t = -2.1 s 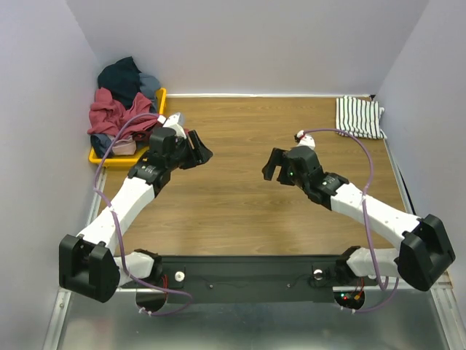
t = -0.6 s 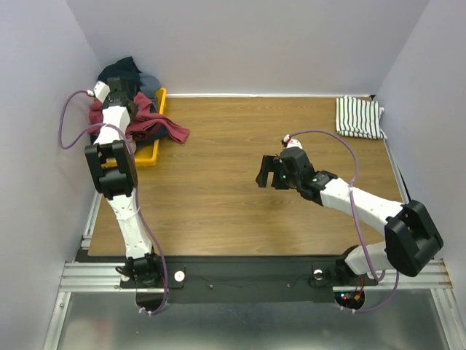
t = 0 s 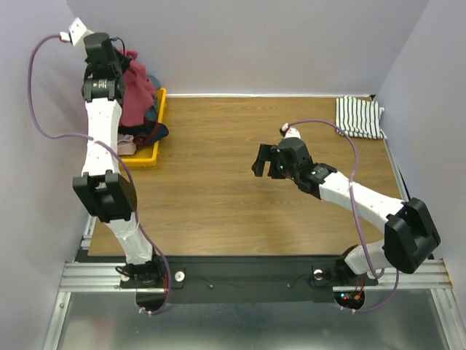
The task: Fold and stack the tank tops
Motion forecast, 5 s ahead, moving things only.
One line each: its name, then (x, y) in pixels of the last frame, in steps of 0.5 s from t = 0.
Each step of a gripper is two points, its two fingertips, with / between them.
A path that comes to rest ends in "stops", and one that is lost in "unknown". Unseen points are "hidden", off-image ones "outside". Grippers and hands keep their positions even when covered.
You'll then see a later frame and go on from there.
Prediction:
red tank top: (135, 89) (182, 90) (229, 162) (232, 163) (232, 163) (237, 165) (255, 177) (259, 177) stops
robot's left gripper: (121, 55)/(121, 55) (176, 38)/(176, 38) (227, 99)/(236, 93) (187, 141)/(194, 134) (183, 166)/(188, 161) (190, 176)/(195, 171) (215, 189)/(223, 185) (245, 200)/(255, 199) (251, 210)/(257, 209) (255, 212)/(260, 211) (235, 170)/(235, 170)
robot's right gripper: (253, 167)/(275, 168) (253, 153)/(276, 154) (260, 163)/(282, 165) (241, 208)/(260, 208) (228, 203)/(242, 205) (253, 191)/(253, 191) (272, 176)/(272, 176) (276, 178)/(276, 178) (281, 181)/(281, 181) (283, 182)/(283, 182) (295, 170)/(295, 170)

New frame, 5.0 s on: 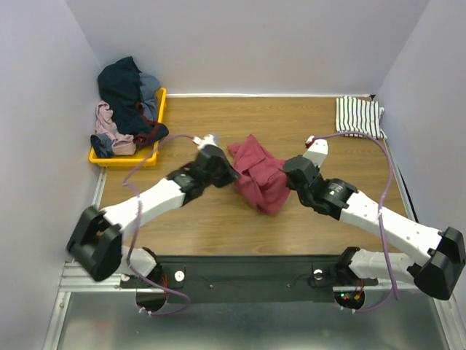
red tank top: (261, 175) (248, 158) (234, 141) (242, 119) (241, 111) (250, 154) (251, 168) stops
robot's left gripper: (240, 176)/(240, 176) (177, 109)/(177, 109) (172, 85)/(172, 85) (184, 35)/(184, 35) (185, 107)/(185, 107) (201, 201)/(201, 201) (199, 205)/(202, 202) (191, 194)/(194, 191) (194, 159)/(198, 155) (199, 143)/(205, 139) (199, 148)/(204, 145)
robot's right gripper: (293, 172)/(293, 172) (317, 115)/(317, 115) (307, 65)/(307, 65) (316, 45)/(316, 45) (308, 125)/(308, 125) (308, 201)/(308, 201) (306, 196)/(316, 204) (289, 205)/(297, 208) (212, 217)/(219, 215) (189, 223)/(196, 220) (183, 214)/(190, 210)

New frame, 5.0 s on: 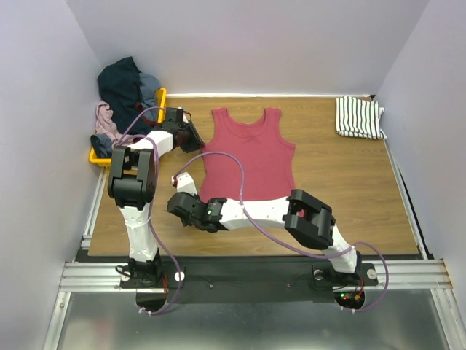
red tank top: (250, 168) (250, 168) (250, 168) (250, 168) (250, 168) (250, 168) (250, 169) (250, 170) (253, 173) (255, 178) (253, 180)
robot's left gripper: (199, 148)/(204, 145) (199, 148)/(204, 145) (200, 149)/(204, 146) (200, 149)/(204, 146) (200, 149)/(204, 146) (200, 149)/(204, 146) (200, 149)/(204, 146) (200, 149)/(204, 147) (201, 157)/(204, 155) (192, 157)/(198, 152) (197, 175)/(204, 171)
robot's right gripper: (183, 214)/(190, 210) (189, 217)/(196, 213) (199, 218)/(206, 214) (195, 217)/(202, 213) (192, 218)/(199, 214) (195, 215)/(202, 212) (194, 216)/(201, 212) (201, 219)/(201, 218) (220, 237)/(221, 236) (216, 238)/(216, 238) (212, 239)/(212, 239)

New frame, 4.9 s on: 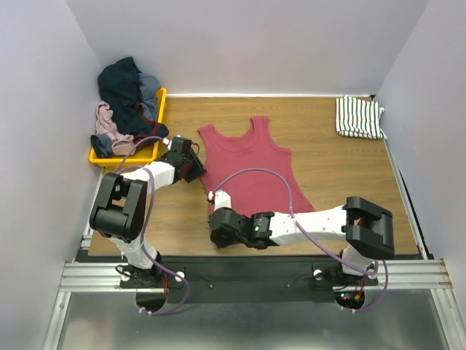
red tank top: (253, 179) (253, 180) (251, 181) (247, 180) (242, 178) stops
robot's left gripper: (198, 175)/(205, 170) (192, 176)/(199, 172) (197, 172)/(197, 172) (197, 164)/(197, 164) (196, 156)/(196, 156) (185, 147)/(192, 142) (202, 149)/(208, 145) (208, 158)/(214, 154) stops
robot's right gripper: (212, 238)/(212, 238) (215, 242)/(216, 241) (212, 246)/(212, 246) (211, 250)/(211, 250) (200, 244)/(206, 241) (212, 232)/(223, 228) (229, 224)/(235, 222) (226, 220)/(235, 217) (226, 221)/(234, 218) (230, 220)/(231, 220) (227, 221)/(236, 219)

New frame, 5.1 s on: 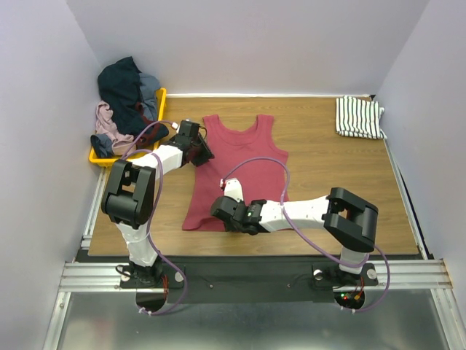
robot's left gripper: (208, 160)/(214, 156) (208, 160)/(214, 156) (207, 160)/(213, 156) (206, 161)/(212, 156) (206, 160)/(212, 156) (204, 155)/(210, 151) (178, 143)/(184, 137) (179, 143)/(185, 138) (178, 143)/(184, 139) (185, 154)/(191, 149) (190, 166)/(196, 161)
robot's right gripper: (227, 221)/(236, 219) (229, 222)/(235, 220) (231, 221)/(233, 221) (232, 228)/(233, 227) (233, 235)/(240, 232) (224, 224)/(235, 220) (193, 223)/(200, 219) (186, 225)/(194, 221) (183, 226)/(191, 222) (213, 231)/(214, 231) (216, 236)/(218, 235)

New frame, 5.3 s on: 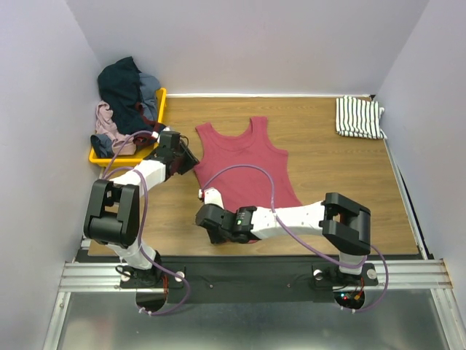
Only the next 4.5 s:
red tank top: (245, 182) (245, 182) (245, 182) (248, 181) (253, 181) stops
robot's left gripper: (192, 166)/(199, 161) (188, 172)/(194, 167) (192, 167)/(192, 167) (198, 152)/(198, 152) (218, 149)/(218, 149) (233, 152)/(233, 152) (234, 153)/(236, 152) (228, 139)/(234, 135) (188, 126)/(191, 123) (192, 126)/(197, 122)
robot's right gripper: (210, 234)/(212, 234) (201, 233)/(203, 232) (199, 235)/(201, 235) (210, 221)/(212, 220) (239, 224)/(240, 224) (251, 229)/(253, 229) (252, 231)/(260, 231) (245, 222)/(262, 221) (221, 209)/(236, 205) (221, 217)/(234, 213)

